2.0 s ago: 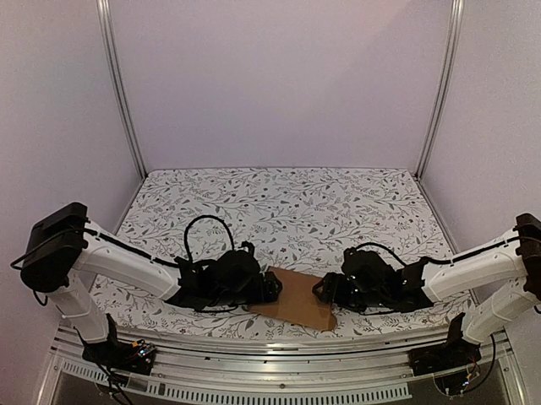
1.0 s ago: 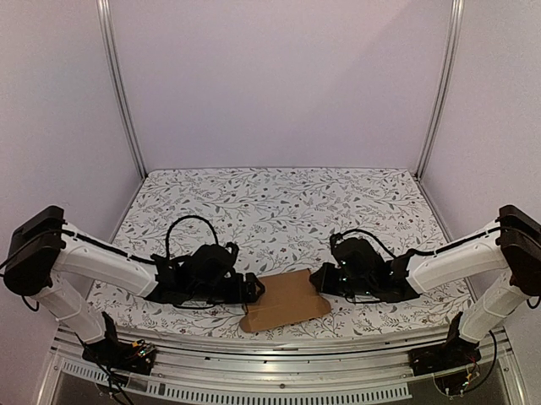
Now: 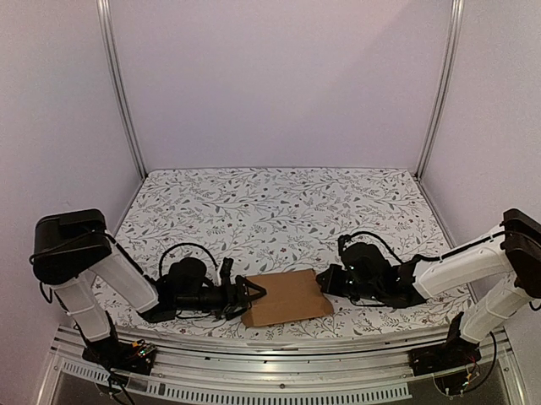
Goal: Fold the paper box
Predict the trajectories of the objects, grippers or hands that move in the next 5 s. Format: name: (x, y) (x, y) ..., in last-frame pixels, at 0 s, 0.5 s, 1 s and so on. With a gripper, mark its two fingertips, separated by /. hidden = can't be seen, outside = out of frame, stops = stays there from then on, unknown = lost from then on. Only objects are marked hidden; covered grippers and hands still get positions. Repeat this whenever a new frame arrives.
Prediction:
brown cardboard box: (286, 299) (286, 297) (283, 294) (278, 286) (268, 283) (264, 285) (262, 288) (261, 287) (264, 284) (275, 278) (280, 285)
robot's left gripper: (253, 304)/(265, 292) (256, 303)/(263, 293) (254, 300)/(259, 289) (249, 290)/(251, 278) (238, 281)/(237, 270) (238, 279)/(235, 268) (236, 280)/(233, 271) (235, 279)/(231, 271) (235, 271)/(228, 258) (202, 230)/(211, 229) (202, 251)/(216, 254)
robot's right gripper: (319, 278)/(319, 278) (321, 278)/(321, 278) (321, 275)/(334, 273) (327, 272)/(347, 244) (338, 300)/(340, 247) (323, 301)/(313, 265) (303, 299)/(289, 278) (300, 296)/(292, 284) (302, 297)/(298, 281) (312, 306)/(314, 281) (314, 305)/(318, 283)

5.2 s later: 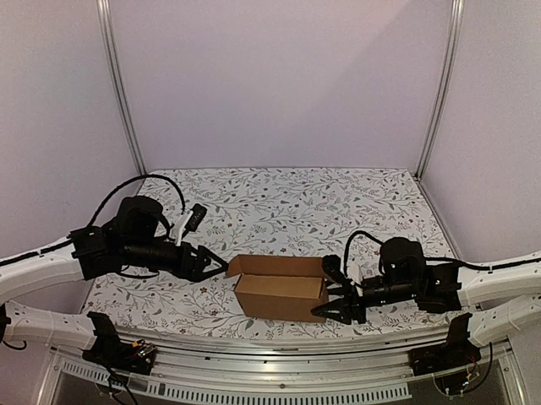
brown cardboard box: (281, 289) (278, 296) (275, 300) (275, 302) (275, 297) stops
robot's left gripper: (211, 262)/(227, 267) (222, 268)/(235, 273) (230, 270)/(236, 273) (225, 268)/(233, 272) (227, 272)/(235, 276) (233, 275)/(234, 275) stops
robot's right gripper: (313, 312)/(315, 292) (309, 316)/(311, 299) (306, 321)/(308, 305) (305, 321)/(308, 304) (304, 317)/(307, 300) (301, 319)/(305, 300) (299, 318)/(305, 299) stops

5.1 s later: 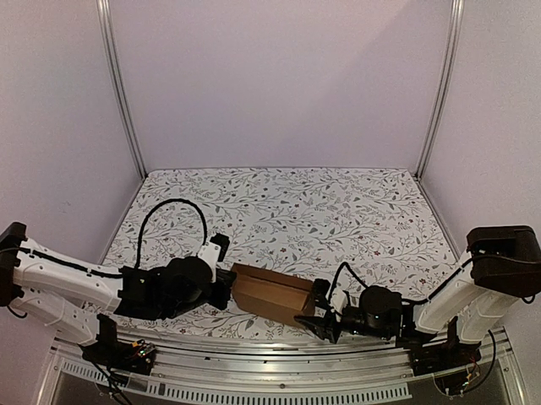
brown cardboard box: (273, 295) (273, 295) (274, 295) (277, 295) (284, 294) (289, 294) (292, 294) stops
robot's left gripper: (234, 276)/(235, 276) (235, 278)/(235, 278) (236, 277)/(237, 277) (237, 278)/(238, 278) (243, 281)/(244, 281) (250, 280)/(251, 280) (253, 280)/(254, 280) stops
robot's right gripper: (296, 315)/(305, 298) (295, 315)/(305, 299) (296, 315)/(305, 298) (296, 315)/(306, 299) (304, 310)/(322, 288) (313, 304)/(336, 276) (342, 287)/(368, 261) (343, 291)/(361, 275) (341, 293)/(350, 284) (342, 294)/(346, 290) (341, 292)/(341, 292)

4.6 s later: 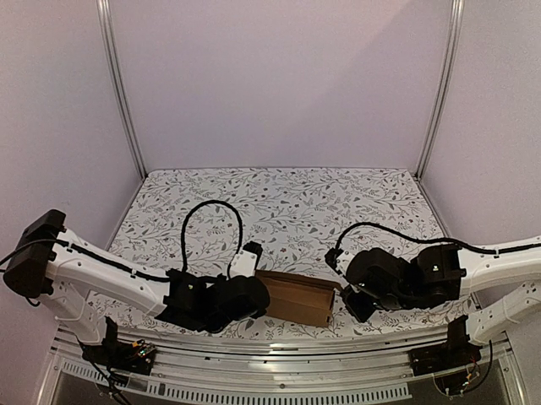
robot's right gripper: (342, 294)/(345, 292) (341, 292)/(341, 292) (335, 291)/(335, 291) (334, 292)/(334, 292) (332, 292)/(332, 292) (330, 292)/(330, 292) (325, 295)/(325, 295) (332, 297)/(332, 297) (336, 299)/(336, 299) stops

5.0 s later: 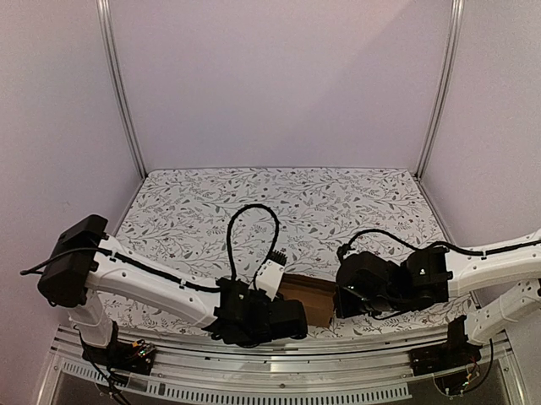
robot's left gripper: (260, 285)/(261, 285) (260, 286)/(260, 286) (265, 290)/(266, 290) (267, 290)/(268, 290) (268, 290)/(268, 290) (266, 290)/(267, 290) (256, 287)/(267, 293) (245, 296)/(270, 315) (254, 296)/(271, 312) (266, 299)/(266, 300) (261, 322)/(262, 323)
robot's right gripper: (334, 302)/(334, 302) (331, 306)/(339, 305) (334, 292)/(348, 289) (342, 288)/(356, 284) (348, 292)/(348, 292) (344, 300)/(344, 300) (343, 302)/(343, 302) (340, 292)/(340, 292) (334, 290)/(334, 290) (332, 290)/(332, 290) (330, 290)/(330, 290)

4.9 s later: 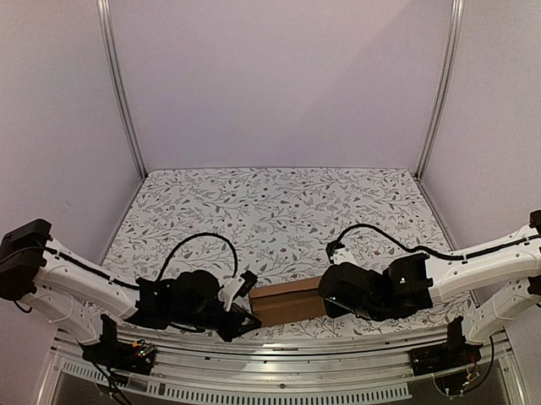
robot's left gripper: (260, 323)/(260, 323) (268, 312)/(269, 313) (280, 280)/(280, 280) (286, 291)/(286, 292) (287, 292)/(288, 292) (288, 291)/(289, 291) (290, 293)/(290, 293) (284, 294)/(285, 294) (264, 288)/(264, 288) (264, 295)/(264, 295) (268, 295)/(268, 295)
robot's right gripper: (330, 290)/(330, 290) (329, 290)/(329, 290) (326, 290)/(326, 290) (325, 290)/(325, 290) (319, 293)/(331, 288) (317, 273)/(318, 272) (298, 284)/(298, 284) (292, 285)/(292, 285) (293, 286)/(293, 286) (295, 286)/(295, 286) (306, 266)/(306, 266)

